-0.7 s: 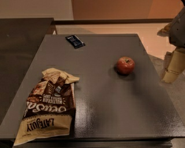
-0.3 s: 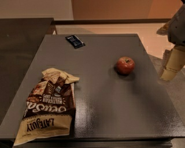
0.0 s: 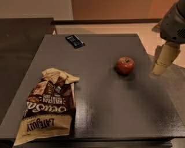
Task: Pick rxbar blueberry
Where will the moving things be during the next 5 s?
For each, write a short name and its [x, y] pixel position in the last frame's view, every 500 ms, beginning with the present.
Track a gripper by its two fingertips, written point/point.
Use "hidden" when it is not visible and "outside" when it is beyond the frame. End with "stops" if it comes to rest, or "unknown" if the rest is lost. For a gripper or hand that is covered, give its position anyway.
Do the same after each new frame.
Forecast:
robot gripper: [153, 77]/[152, 30] [137, 64]/[143, 24] [122, 55]/[132, 22] [106, 49]/[121, 22] [93, 47]/[110, 23] [81, 46]/[102, 25] [72, 47]/[97, 28] [68, 47]/[94, 30] [66, 48]/[92, 32] [65, 49]/[91, 33] [64, 49]/[90, 34]

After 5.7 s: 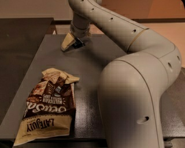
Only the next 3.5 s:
dark blue snack bar: [75, 41] [75, 41] [75, 41] [75, 41] [76, 37] [78, 31] [76, 24] [74, 19]
robot gripper: [63, 50]/[90, 36] [67, 50]/[87, 40] [71, 48]/[83, 42] [73, 47]/[81, 42] [76, 43]/[82, 39] [79, 37]/[83, 33] [78, 31]/[82, 27] [77, 27]/[81, 23]

